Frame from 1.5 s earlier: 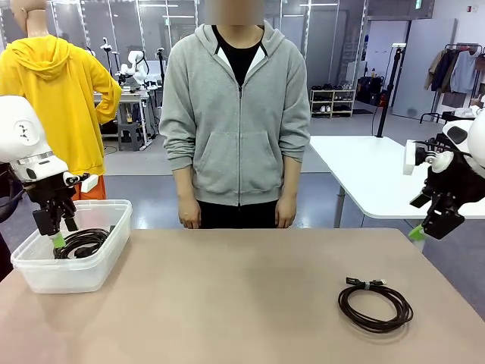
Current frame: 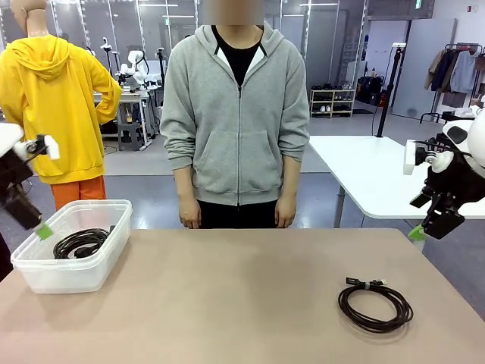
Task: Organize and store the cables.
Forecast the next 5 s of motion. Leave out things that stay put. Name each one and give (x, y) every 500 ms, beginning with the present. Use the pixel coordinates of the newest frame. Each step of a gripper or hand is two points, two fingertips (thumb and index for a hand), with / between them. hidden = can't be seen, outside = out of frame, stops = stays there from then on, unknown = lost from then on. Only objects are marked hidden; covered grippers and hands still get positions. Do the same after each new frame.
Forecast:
coiled black cable: (375, 306) (375, 306) (375, 306) (375, 306) (375, 306) (375, 306) (375, 306) (375, 306) (375, 306) (376, 298) (377, 278)
robot's left gripper: (46, 236)/(38, 217) (39, 240)/(28, 217) stops
robot's right gripper: (414, 207)/(413, 237) (414, 207)/(413, 237) (414, 207)/(413, 237) (397, 204)/(406, 235) (373, 227)/(385, 253) (361, 261)/(371, 286) (358, 274)/(367, 300) (363, 280)/(371, 304) (364, 292)/(365, 295) (367, 289)/(368, 292) (366, 274)/(367, 278)

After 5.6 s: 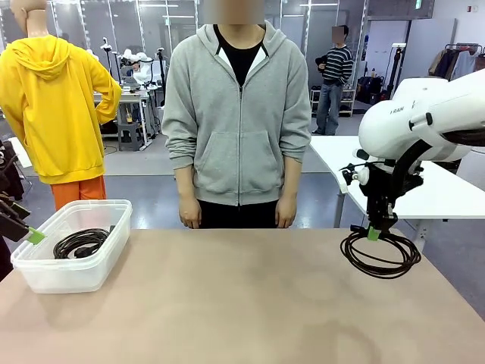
coiled black cable: (380, 253) (369, 258) (309, 252) (243, 258) (224, 273) (215, 284) (213, 290) (214, 294) stops
robot's left gripper: (38, 239)/(27, 217) (38, 239)/(27, 217) (38, 239)/(27, 217) (38, 239)/(27, 217) (38, 239)/(27, 217) (38, 239)/(27, 217) (38, 239)/(27, 217) (38, 239)/(27, 217) (43, 238)/(33, 214) (106, 231)/(100, 204) (153, 216)/(143, 193)
robot's right gripper: (371, 236)/(372, 240) (371, 242)/(373, 246) (307, 234)/(308, 238) (240, 242)/(241, 245) (219, 257)/(219, 260) (216, 268)/(216, 271) (214, 271)/(214, 277) (215, 262)/(214, 278) (217, 248)/(215, 267) (243, 192)/(239, 210) (310, 187)/(308, 206)

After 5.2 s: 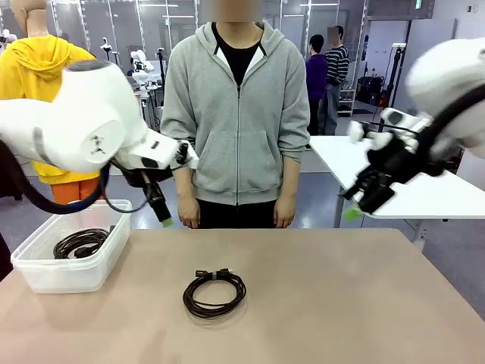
robot's left gripper: (168, 222)/(158, 199) (202, 237)/(197, 212) (206, 237)/(202, 212) (209, 240)/(204, 215) (219, 253)/(214, 230) (221, 258)/(217, 236) (223, 266)/(218, 244) (221, 271)/(216, 250) (219, 275)/(218, 253) (217, 281)/(216, 259) (215, 278)/(215, 271)
robot's right gripper: (343, 198)/(343, 217) (410, 236)/(410, 254) (415, 241)/(416, 259) (415, 241)/(415, 259) (432, 241)/(433, 260) outside outside stops

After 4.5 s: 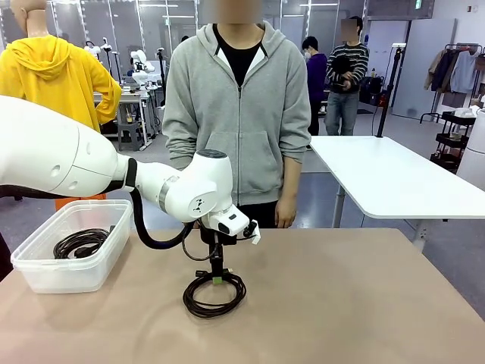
coiled black cable: (214, 294) (214, 294) (214, 293) (215, 284) (213, 256) (212, 244) (171, 239) (101, 227) (61, 228) (51, 234) (58, 236)
robot's left gripper: (217, 281)/(216, 259) (215, 278)/(215, 271) (216, 279)/(216, 272) (217, 274)/(217, 270) (217, 230)/(217, 227) (217, 228)/(218, 225) (216, 228)/(217, 225) (144, 209)/(146, 206) (71, 217)/(75, 213) stops

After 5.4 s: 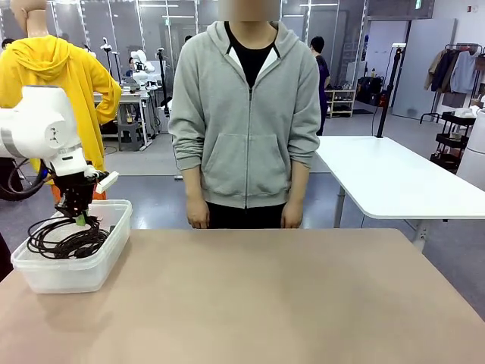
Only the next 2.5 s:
coiled black cable: (64, 237) (72, 249) stops
hand on the left: (208, 225)/(205, 231) (216, 225)/(212, 231) (210, 225)/(206, 231) (191, 225)/(187, 231) (183, 227)/(180, 232) (184, 227)/(180, 232)
hand on the right: (282, 226)/(286, 231) (292, 226)/(296, 231) (286, 226)/(291, 231) (268, 226)/(272, 231) (261, 226)/(265, 231) (263, 226)/(268, 231)
robot's left gripper: (82, 226)/(85, 223) (82, 241)/(98, 227) (79, 234)/(97, 217) stops

